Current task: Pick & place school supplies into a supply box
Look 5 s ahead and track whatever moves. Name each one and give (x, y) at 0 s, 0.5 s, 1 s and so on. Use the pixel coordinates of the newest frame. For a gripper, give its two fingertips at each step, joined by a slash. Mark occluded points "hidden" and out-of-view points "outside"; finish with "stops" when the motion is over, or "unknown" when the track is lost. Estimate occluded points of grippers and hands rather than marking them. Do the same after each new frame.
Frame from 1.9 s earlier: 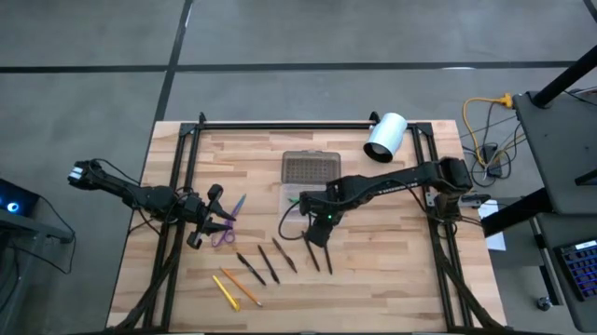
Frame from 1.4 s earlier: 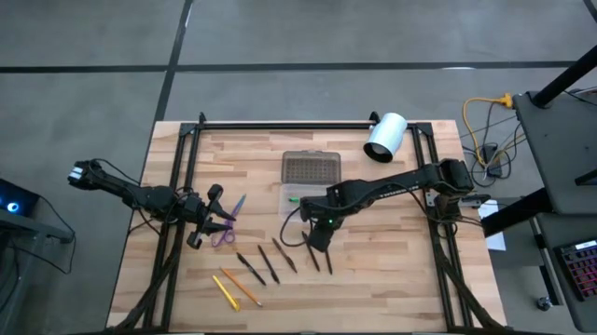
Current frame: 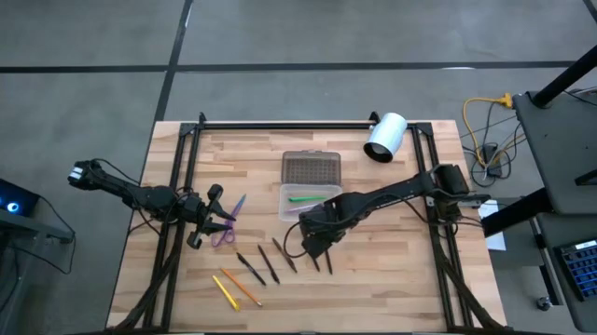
thin black pen: (327, 254) (327, 254) (328, 254) (329, 253) (330, 253) (332, 253) (334, 254) hidden hidden hidden (311, 209)
robot's right gripper: (324, 243)/(327, 241) (324, 244)/(330, 240) (325, 247)/(330, 244) (326, 250)/(330, 248) (330, 249)/(330, 249) (333, 251)/(333, 251) (331, 251)/(331, 251) (326, 245)/(326, 245) (321, 241)/(321, 241) (313, 221)/(313, 221) (307, 206)/(307, 206)

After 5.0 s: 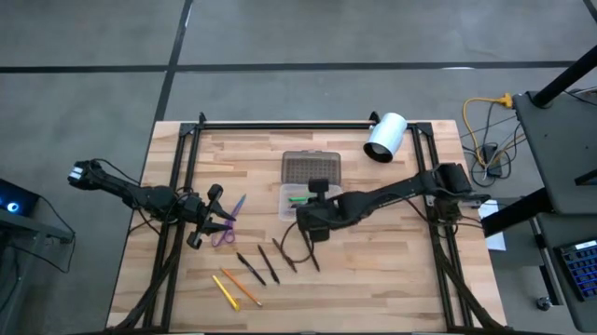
thin black pen: (312, 207) (310, 195) hidden (307, 211) (304, 216) stops
robot's right gripper: (308, 205)/(308, 205) (307, 196)/(307, 196) (313, 194)/(313, 192) (312, 194)/(313, 192) (310, 202)/(311, 199) (310, 219)/(311, 216) (312, 233)/(314, 230) (307, 241)/(309, 239) (310, 243)/(313, 241) (309, 246)/(311, 244) (308, 248)/(313, 243)

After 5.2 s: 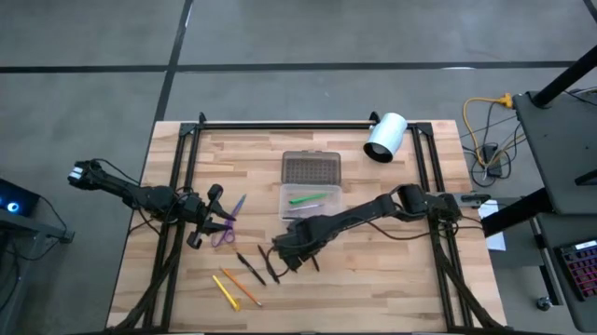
black pen: (311, 251) (310, 251) (313, 250) (310, 243) (305, 235) (306, 221) (307, 210) stops
robot's right gripper: (306, 251)/(311, 246) (310, 251)/(314, 248) (313, 250)/(314, 250) (311, 241)/(311, 240) (305, 234)/(305, 234) (309, 217)/(309, 216) (308, 204)/(308, 203) (308, 202)/(307, 198) (315, 198)/(315, 194) (326, 199)/(326, 196) (339, 206)/(339, 202)

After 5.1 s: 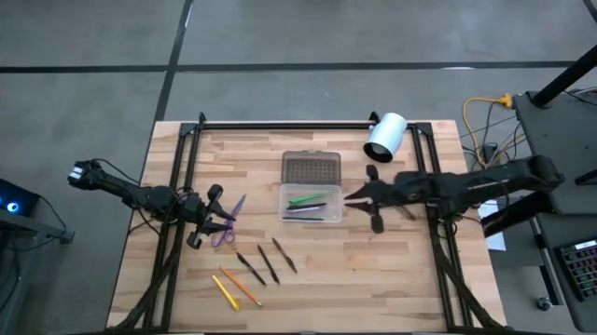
robot's left gripper: (236, 222)/(234, 228) (236, 222)/(234, 228) (236, 222)/(234, 228) (236, 221)/(234, 228) (236, 221)/(234, 227) (236, 221)/(234, 227) (237, 222)/(235, 228) (244, 219)/(243, 226) (261, 227)/(259, 233) (274, 235)/(272, 241) (275, 237)/(272, 243)
robot's right gripper: (344, 204)/(344, 200) (362, 209)/(361, 205) (379, 204)/(378, 200) (392, 202)/(390, 198) (387, 204)/(386, 200) (383, 209)/(382, 204) (380, 204)/(380, 200) (377, 207)/(377, 202) stops

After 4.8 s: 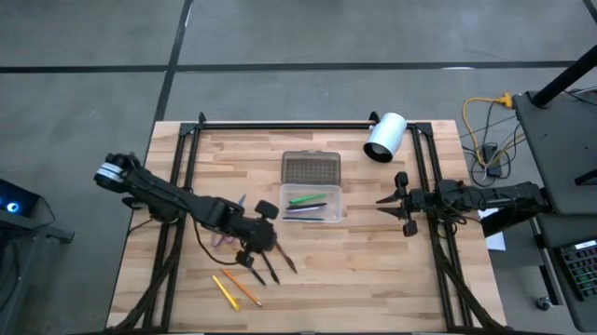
brown pen: (285, 255) (285, 255) (285, 255) (285, 255) (285, 255) (285, 255) (285, 255) (287, 255) (293, 251) (303, 228) (307, 211)
robot's left gripper: (276, 237)/(273, 243) (274, 235)/(271, 240) (279, 236)/(275, 240) (280, 239)/(275, 243) (281, 243)/(276, 246) (281, 242)/(276, 245) (281, 242)/(277, 245) (279, 245)/(278, 246) (285, 241)/(285, 242) (296, 222)/(296, 222) (299, 201)/(299, 201)

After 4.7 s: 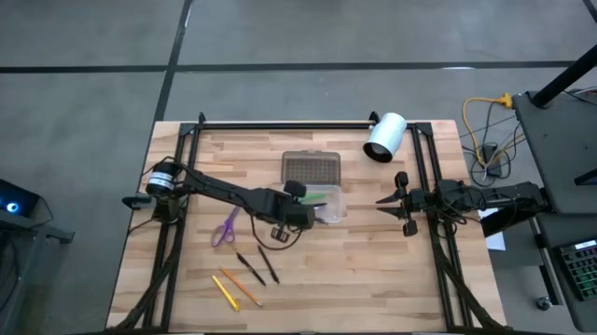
brown pen: (307, 216) (308, 207) (309, 200) stops
robot's left gripper: (298, 209)/(297, 210) (300, 196)/(299, 197) (298, 193)/(298, 196) (298, 193)/(298, 197) (297, 212)/(295, 216) (286, 231)/(284, 234) (277, 252)/(274, 254) (271, 256)/(268, 258) stops

